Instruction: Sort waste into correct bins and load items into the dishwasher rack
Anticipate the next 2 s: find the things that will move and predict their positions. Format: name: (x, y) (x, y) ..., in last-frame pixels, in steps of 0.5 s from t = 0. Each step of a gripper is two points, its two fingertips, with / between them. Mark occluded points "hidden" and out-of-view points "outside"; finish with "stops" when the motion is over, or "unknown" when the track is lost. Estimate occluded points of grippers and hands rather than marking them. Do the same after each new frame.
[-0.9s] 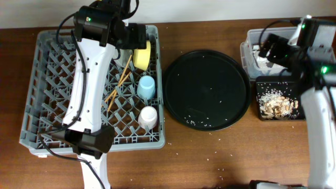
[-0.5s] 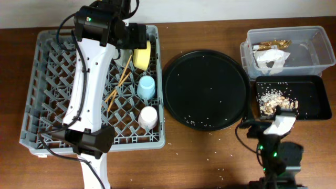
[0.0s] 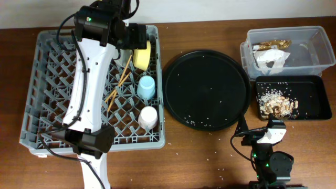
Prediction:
robot's left gripper: (109, 43)/(139, 40) (108, 26)/(138, 27) (75, 103)/(105, 101) (82, 120)/(112, 121) (82, 120)/(112, 121)

